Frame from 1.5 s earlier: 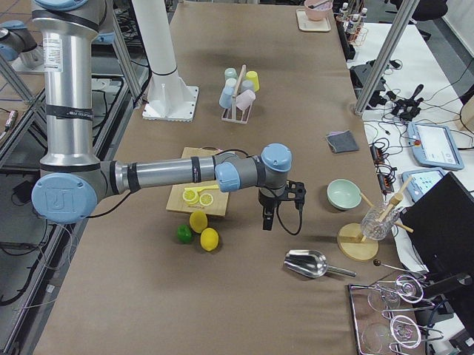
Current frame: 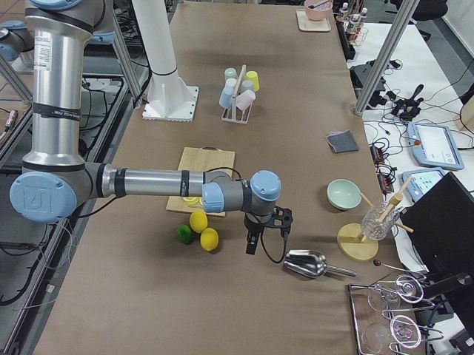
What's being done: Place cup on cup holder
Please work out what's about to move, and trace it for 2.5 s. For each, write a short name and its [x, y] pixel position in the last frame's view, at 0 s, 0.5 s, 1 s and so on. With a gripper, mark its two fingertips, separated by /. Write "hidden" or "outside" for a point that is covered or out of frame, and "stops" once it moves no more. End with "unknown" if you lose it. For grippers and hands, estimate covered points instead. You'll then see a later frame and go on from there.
robot's left gripper: outside/[251, 1] outside/[253, 1] outside stops
robot's right gripper: [253, 228]/[250, 251] [257, 227]/[255, 250] [263, 228]/[260, 251] [265, 228]/[263, 251] [268, 226]/[266, 249] [271, 223]/[269, 247]

